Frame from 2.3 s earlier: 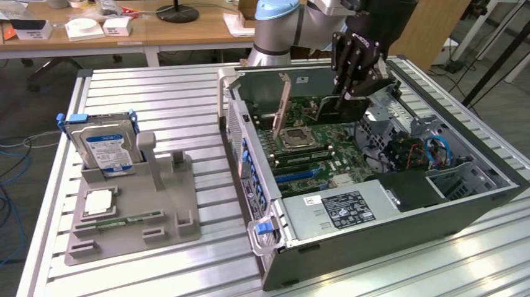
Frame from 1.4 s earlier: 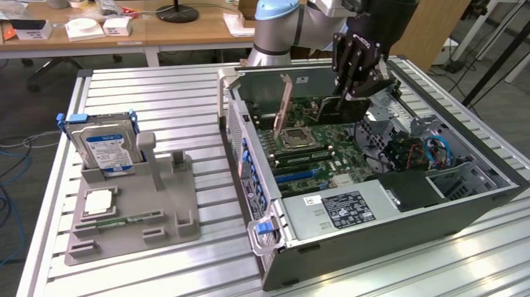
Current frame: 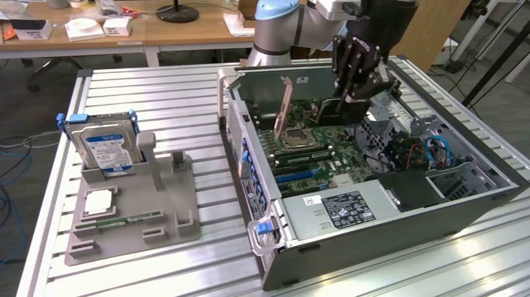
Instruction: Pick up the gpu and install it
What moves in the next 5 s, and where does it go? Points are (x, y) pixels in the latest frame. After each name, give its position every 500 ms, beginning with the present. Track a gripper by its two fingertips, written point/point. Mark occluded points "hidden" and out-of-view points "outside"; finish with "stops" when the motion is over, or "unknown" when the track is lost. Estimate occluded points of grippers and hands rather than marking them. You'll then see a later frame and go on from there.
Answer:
graphics card with metal bracket: (320, 115) (320, 116) (320, 118) (320, 120) (319, 122) (319, 123) (319, 125) (318, 126) (317, 127) (316, 129) (311, 132)
gripper: (337, 105)/(341, 111) (337, 106)/(341, 112) (337, 108)/(341, 114) (337, 111)/(341, 117) (336, 113)/(340, 119) (336, 113)/(340, 119) (336, 114)/(340, 120) (335, 116)/(339, 122) (335, 116)/(339, 123) (334, 117)/(339, 123) (329, 121)/(333, 127)

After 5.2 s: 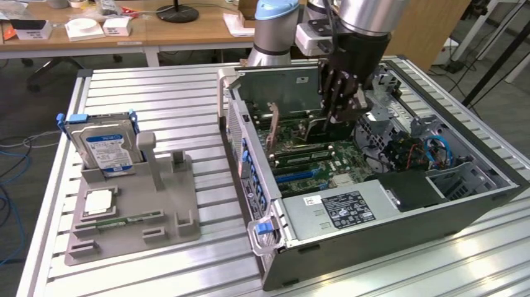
graphics card with metal bracket: (308, 134) (307, 137) (306, 140) (306, 144) (306, 147) (304, 151) (300, 155) (298, 158) (295, 159) stops
gripper: (325, 123)/(329, 129) (323, 127)/(327, 133) (322, 130)/(326, 137) (323, 134)/(326, 140) (322, 137)/(325, 143) (320, 141)/(323, 147) (316, 144)/(319, 150) (313, 148)/(316, 154) (311, 150)/(314, 156) (307, 151)/(310, 157) (304, 153)/(307, 159)

